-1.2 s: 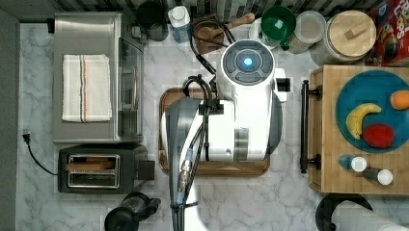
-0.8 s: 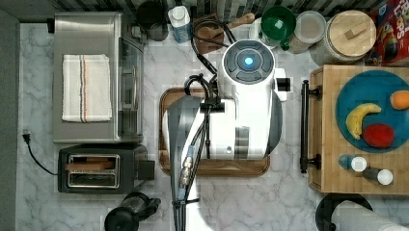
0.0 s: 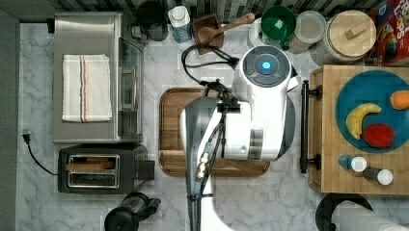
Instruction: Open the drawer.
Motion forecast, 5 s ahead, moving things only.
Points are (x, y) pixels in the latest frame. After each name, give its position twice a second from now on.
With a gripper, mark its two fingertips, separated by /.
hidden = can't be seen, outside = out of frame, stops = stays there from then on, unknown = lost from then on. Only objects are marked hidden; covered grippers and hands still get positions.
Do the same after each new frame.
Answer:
wooden drawer with black handle: (357, 128) (357, 128) (357, 128) (357, 128) (357, 128) (357, 128) (357, 128) (357, 128) (357, 128) (354, 128) (339, 127)
gripper: (264, 112)/(233, 104) (284, 111)/(253, 110) (313, 115)/(282, 113) (332, 125)/(301, 122) (324, 128)/(296, 125) (319, 131)/(290, 129) (320, 131)/(292, 128) (318, 130)/(291, 127) (314, 128)/(287, 125) (313, 126)/(287, 121) (311, 127)/(285, 120)

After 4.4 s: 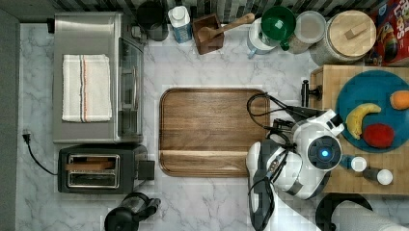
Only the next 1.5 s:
wooden drawer with black handle: (357, 128) (342, 127) (328, 127) (306, 127)
gripper: (313, 126)/(286, 121) (312, 126)/(286, 120) (287, 123)/(262, 118) (247, 119)/(221, 119)

